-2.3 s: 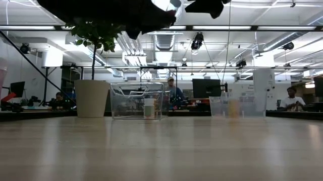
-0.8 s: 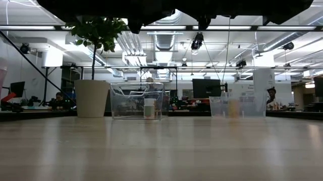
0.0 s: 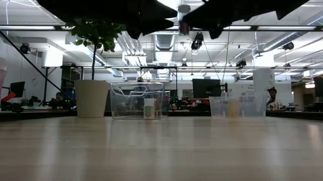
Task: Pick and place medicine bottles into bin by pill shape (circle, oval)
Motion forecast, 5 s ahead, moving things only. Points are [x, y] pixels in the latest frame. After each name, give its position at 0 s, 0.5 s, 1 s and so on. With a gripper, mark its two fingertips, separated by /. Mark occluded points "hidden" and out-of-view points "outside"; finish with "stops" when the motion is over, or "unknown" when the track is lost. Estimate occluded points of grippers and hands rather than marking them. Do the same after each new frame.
white-capped medicine bottle with red and green label: [184, 20] [201, 51] [200, 54] [200, 54] [200, 54] [200, 54] [197, 54] [163, 55] [139, 74] [137, 84] [141, 88]
robot's left gripper: [170, 23]/[173, 14] [170, 23]/[173, 15] [172, 32]/[176, 24] [183, 39]/[188, 31] [193, 47]/[200, 40] [195, 46]/[198, 43] [193, 47]/[195, 45] [164, 48]/[166, 48] [137, 67]/[140, 68] [136, 76]/[139, 76] [139, 83]/[143, 83]
robot's right gripper: [184, 20]/[183, 23] [200, 51]/[200, 53] [200, 54]/[200, 56] [200, 54]/[200, 56] [200, 54]/[199, 56] [200, 54]/[199, 56] [198, 49]/[197, 55] [196, 47]/[197, 54] [195, 50]/[196, 56] [195, 53]/[197, 59] [195, 54]/[197, 59]

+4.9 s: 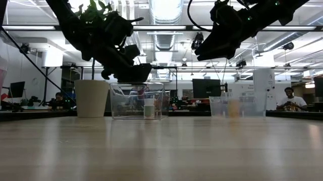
white-capped medicine bottle with red and green label: [141, 90] [142, 78] [141, 82] [143, 94] [147, 105] [148, 106] stops
robot's left gripper: [139, 83]/[143, 83] [140, 71]/[144, 72] [141, 74]/[144, 74] [142, 86]/[146, 86] [142, 93]/[146, 94] [142, 95]/[146, 95] [141, 93]/[147, 94] [144, 67]/[149, 67] [153, 25]/[156, 24] [151, 13]/[152, 13] [145, 11]/[146, 12]
robot's right gripper: [195, 54]/[197, 59] [194, 49]/[196, 53] [197, 57]/[197, 59] [199, 66]/[200, 68] [199, 65]/[200, 68] [199, 66]/[200, 68] [199, 66]/[201, 69] [210, 58]/[212, 64] outside/[227, 21] outside outside

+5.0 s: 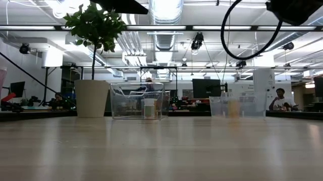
pale green medicine bottle: hidden hidden hidden [234, 46] [177, 42] [158, 68] [159, 86] [158, 91] [158, 95] [157, 101] [155, 107]
robot's left gripper: [145, 11]/[146, 12] [144, 12]/[145, 12] [144, 14]/[144, 14] [127, 7]/[128, 7] [119, 3]/[119, 2] stops
robot's right gripper: outside outside outside [232, 38]/[239, 44] [161, 30]/[164, 33] [159, 61]/[162, 61] [158, 79]/[161, 79] [158, 82]/[161, 81] [158, 88]/[160, 88] [155, 93]/[158, 92] [154, 94]/[158, 93]

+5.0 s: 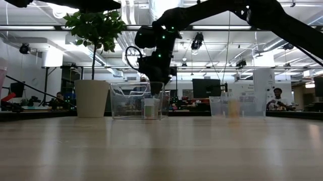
robot's right gripper: [154, 94]/[158, 93] [154, 75]/[159, 75] [179, 45]/[181, 46] [269, 37]/[270, 39] outside outside outside outside outside outside [318, 67]/outside

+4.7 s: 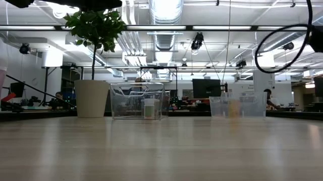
small pink medicine bottle: hidden [275, 59] [223, 53] [227, 64] [235, 86] [233, 96] [232, 102] [232, 105] stops
robot's left gripper: [120, 3]/[121, 2] [120, 2]/[121, 2] [120, 2]/[121, 2] [120, 2]/[121, 2] [120, 3]/[121, 2] [120, 3]/[121, 3] [120, 3]/[121, 3] [120, 3]/[121, 3] [120, 3]/[121, 3] [121, 7]/[122, 7] [132, 12]/[134, 9]
robot's right gripper: outside [273, 54]/[280, 58] [222, 48]/[227, 51] [225, 60]/[229, 61] [233, 82]/[236, 82] [231, 94]/[234, 94] [231, 100]/[234, 99] [230, 101]/[234, 100] [229, 89]/[233, 89] [219, 75]/[223, 75] [209, 50]/[210, 52]

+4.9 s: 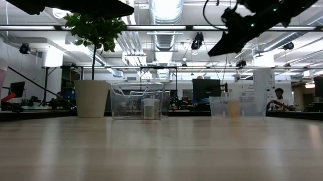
pink medicine bottle with white cap: [0, 101] [0, 101] [0, 101] [0, 101] [0, 101] [0, 101] [7, 114] [43, 114] [47, 114] [46, 110] [46, 107]
robot's left gripper: [130, 11]/[132, 10] [144, 1]/outside outside outside outside outside [2, 76]/outside [42, 80]/[24, 70] [46, 81]/[28, 72] [49, 129]/[17, 132] [70, 125]/[58, 124]
robot's right gripper: [208, 55]/[209, 56] [218, 28]/[217, 29] [223, 17]/[223, 17] [223, 16]/[223, 17] [221, 20]/[221, 20] [220, 23]/[219, 23] stops

